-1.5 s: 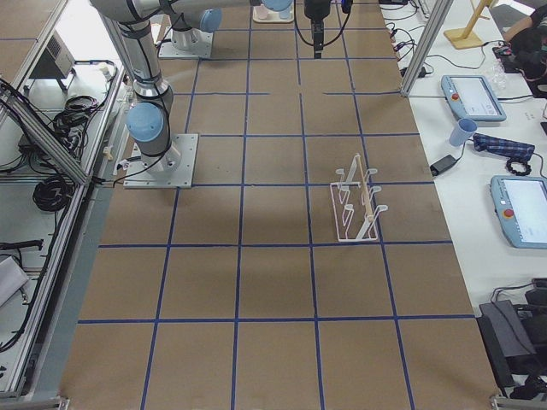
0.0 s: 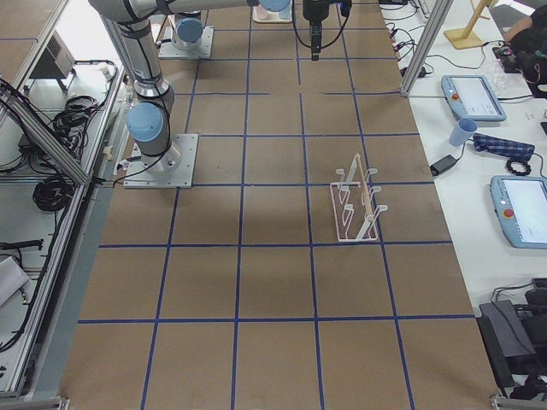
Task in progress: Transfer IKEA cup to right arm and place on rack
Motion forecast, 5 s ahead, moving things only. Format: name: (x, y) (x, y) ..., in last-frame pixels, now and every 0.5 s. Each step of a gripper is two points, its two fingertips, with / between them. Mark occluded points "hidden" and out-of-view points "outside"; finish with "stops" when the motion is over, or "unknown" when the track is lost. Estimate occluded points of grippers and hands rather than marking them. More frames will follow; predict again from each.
robot's left gripper: outside outside outside outside (298, 1)/outside (294, 3)/(294, 2) stops
robot's right gripper: (315, 42)/(316, 60) (314, 36)/(311, 59) (324, 30)/(312, 59) (328, 8)/(312, 36) outside/(308, 22) outside/(304, 18) outside/(297, 17) outside/(287, 12) outside/(285, 13) outside/(284, 9) outside/(284, 7)

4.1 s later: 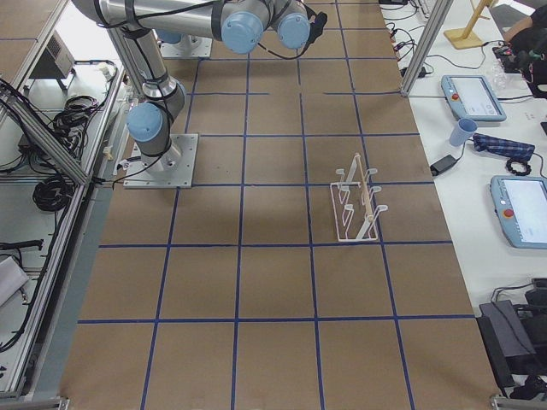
robot's left gripper: (292, 5)/(292, 3) (292, 5)/(292, 2) (292, 6)/(292, 2) (292, 6)/(291, 1) (292, 8)/outside (294, 3)/outside outside outside outside outside outside
robot's right gripper: outside/(285, 12) outside/(284, 8) outside/(284, 6) outside/(286, 5) outside/(288, 5) outside/(295, 14) (313, 26)/(306, 47) (324, 76)/(320, 95) (327, 118)/(328, 135) (340, 139)/(343, 155) (342, 149)/(345, 163)

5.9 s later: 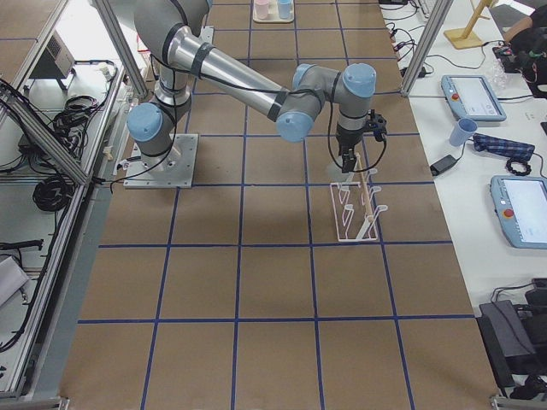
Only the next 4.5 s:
robot's right gripper: (342, 157)/(345, 172) (341, 154)/(345, 175) (330, 116)/(334, 138) (306, 71)/(312, 92) (284, 51)/(290, 70) (286, 50)/(291, 68) (291, 49)/(296, 66) (300, 49)/(304, 67) stops

